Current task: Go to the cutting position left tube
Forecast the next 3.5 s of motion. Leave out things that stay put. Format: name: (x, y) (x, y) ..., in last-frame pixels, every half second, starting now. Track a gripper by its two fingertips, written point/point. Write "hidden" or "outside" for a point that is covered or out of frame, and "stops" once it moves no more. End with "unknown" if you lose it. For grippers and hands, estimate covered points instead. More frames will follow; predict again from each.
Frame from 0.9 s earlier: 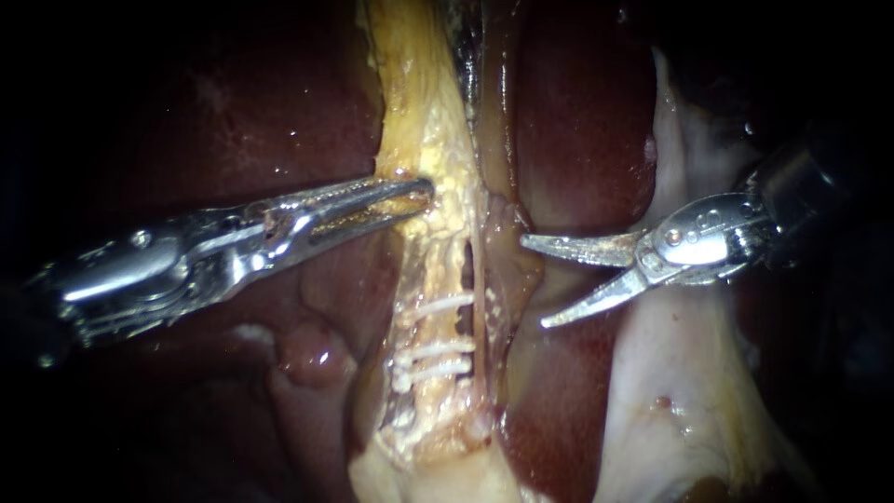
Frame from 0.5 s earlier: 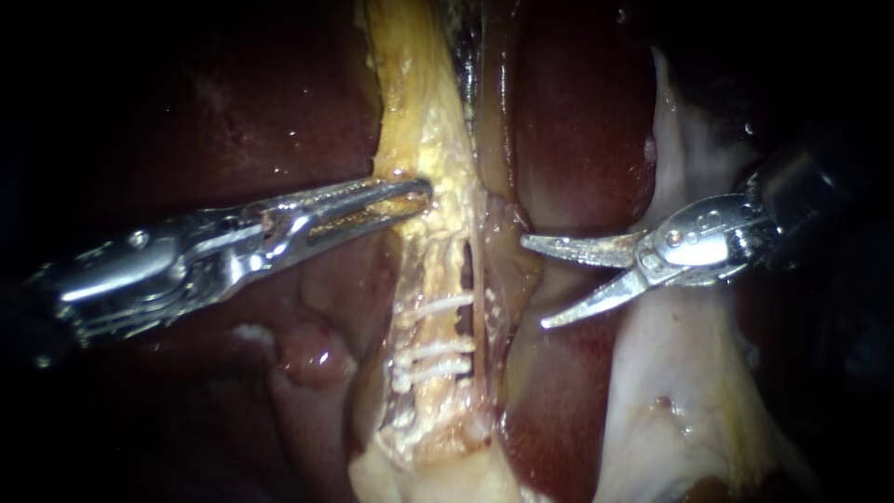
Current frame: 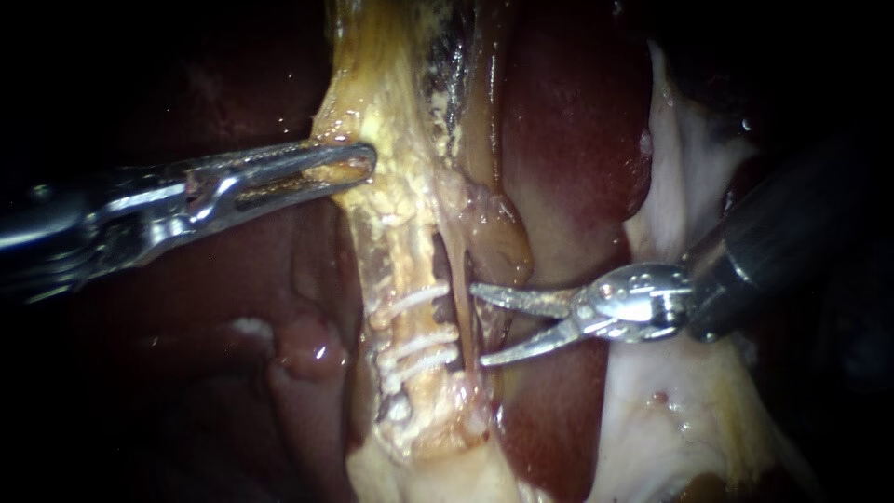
pale tube with white clips: (409, 321) (406, 322) (402, 323) (398, 324) (395, 324) (392, 323) (384, 324) (384, 324)
right gripper: (474, 288)/(481, 362) (453, 299)/(449, 363) (433, 310)/(418, 363) (416, 335)/(423, 394) (374, 333)/(370, 388) (337, 334)/(362, 393) (319, 340)/(341, 386) (316, 342)/(334, 383)

